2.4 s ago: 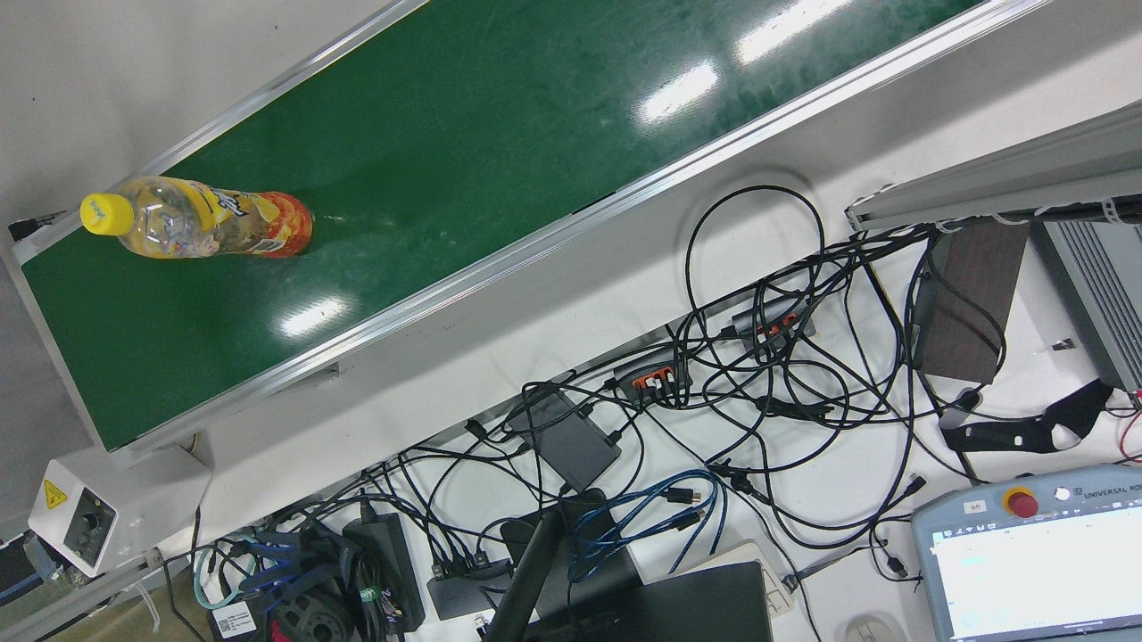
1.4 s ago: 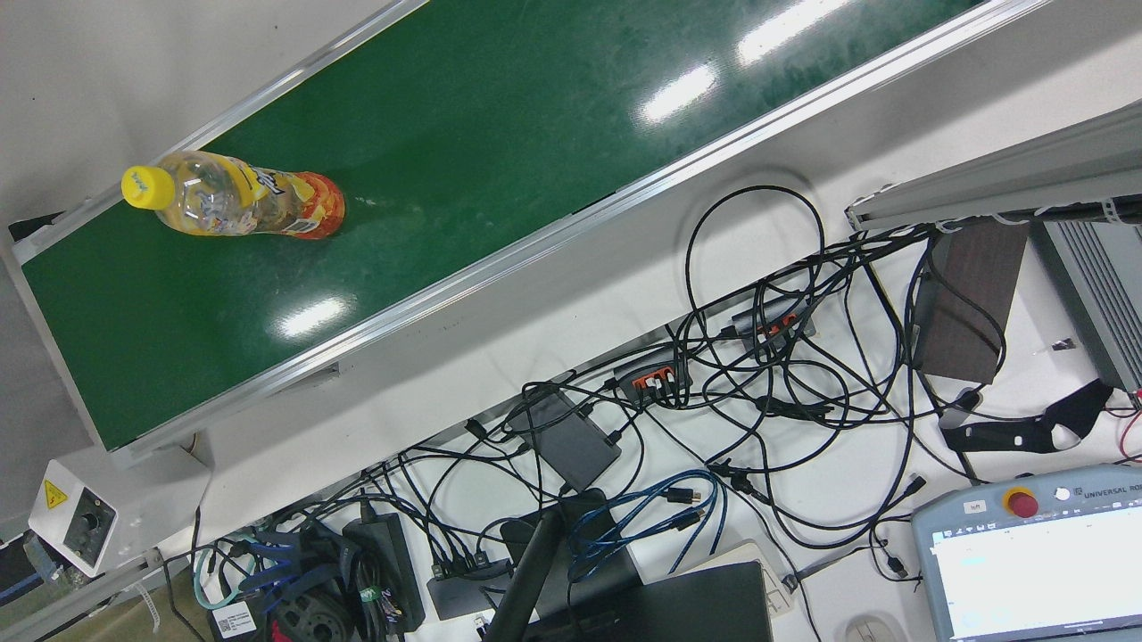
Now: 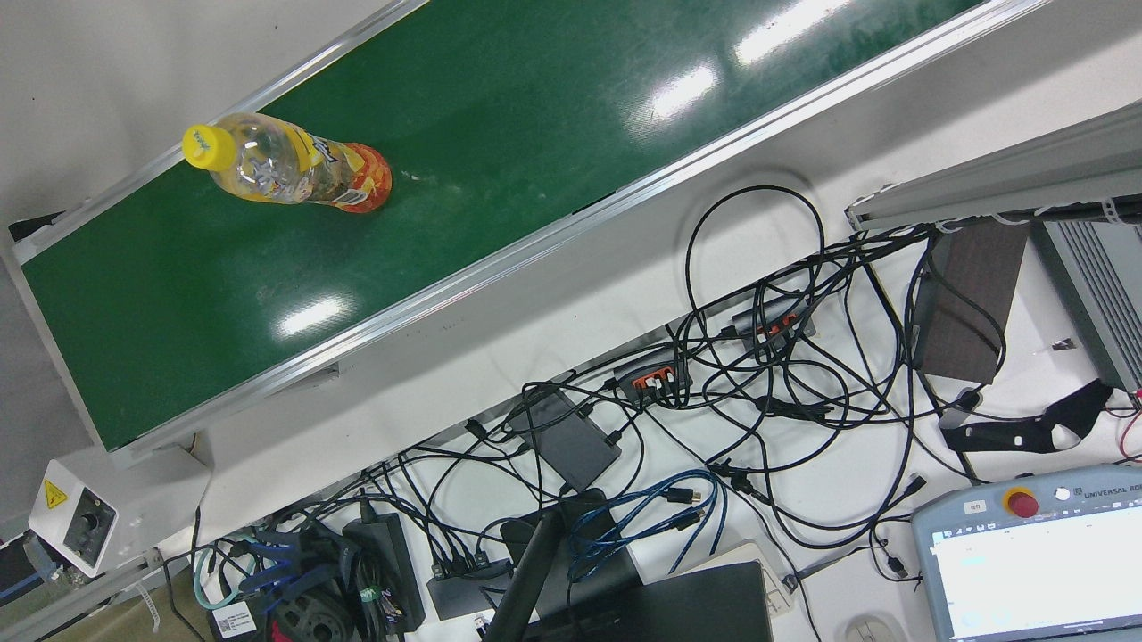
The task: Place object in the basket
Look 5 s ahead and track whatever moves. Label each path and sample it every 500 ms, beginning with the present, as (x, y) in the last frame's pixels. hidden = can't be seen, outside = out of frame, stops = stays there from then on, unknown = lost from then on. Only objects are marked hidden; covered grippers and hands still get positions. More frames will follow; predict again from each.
plastic tea bottle with yellow cap: (291, 164) (310, 152) (330, 140) (352, 127) (373, 115) (394, 102) (416, 89) (440, 75) (463, 61) (486, 47) (510, 34)

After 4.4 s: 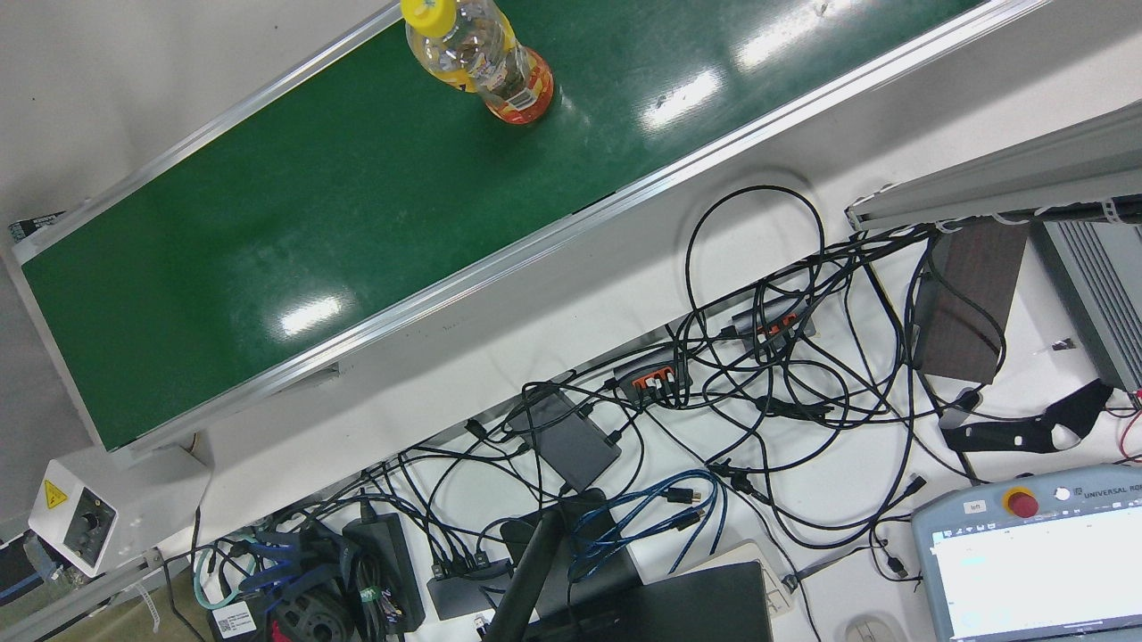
plastic tea bottle with yellow cap: (480, 50) (504, 37) (528, 25) (552, 15) (576, 4) (608, 3) (636, 4) (661, 4) (686, 4) (709, 2) (726, 0)

